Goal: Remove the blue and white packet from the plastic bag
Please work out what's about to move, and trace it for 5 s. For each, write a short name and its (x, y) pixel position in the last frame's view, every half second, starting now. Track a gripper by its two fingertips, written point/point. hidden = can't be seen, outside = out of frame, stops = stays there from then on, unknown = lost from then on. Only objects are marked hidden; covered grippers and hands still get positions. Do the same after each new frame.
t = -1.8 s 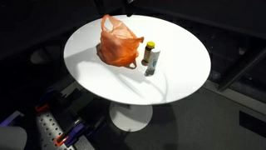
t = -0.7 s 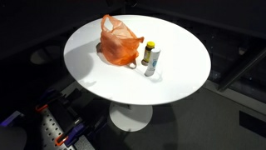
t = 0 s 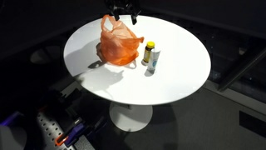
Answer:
gripper: (135, 24)/(119, 20) (132, 34)/(117, 29) (130, 40)/(116, 35) (131, 38)/(117, 34) (132, 34)/(117, 30) (131, 38)/(116, 35) (131, 41)/(116, 38) (124, 47)/(109, 43) (122, 48)/(106, 44) (124, 44)/(108, 41) (124, 43)/(109, 41)

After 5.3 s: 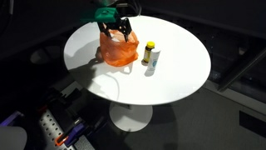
blue and white packet: (117, 49) (117, 49) (117, 49) (117, 49) (117, 49) (119, 47) (124, 38) (132, 26) (143, 20) (142, 30) (137, 47)
gripper: (126, 41)/(111, 40) (125, 40)/(109, 39) (126, 39)/(109, 40) (126, 41)/(109, 41) (124, 46)/(109, 47) (122, 46)/(114, 46) (128, 38)/(119, 39) (138, 21)/(128, 22) (150, 13)/(139, 14) (147, 30)/(136, 29) (140, 48)/(131, 46)

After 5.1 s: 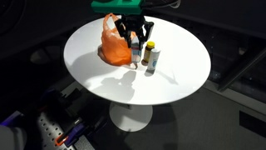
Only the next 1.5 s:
blue and white packet: (136, 50) (136, 60) (137, 67) (136, 68)
gripper: (140, 50)/(131, 48) (141, 62)/(132, 59) (141, 67)/(132, 64) (148, 59)/(130, 55)

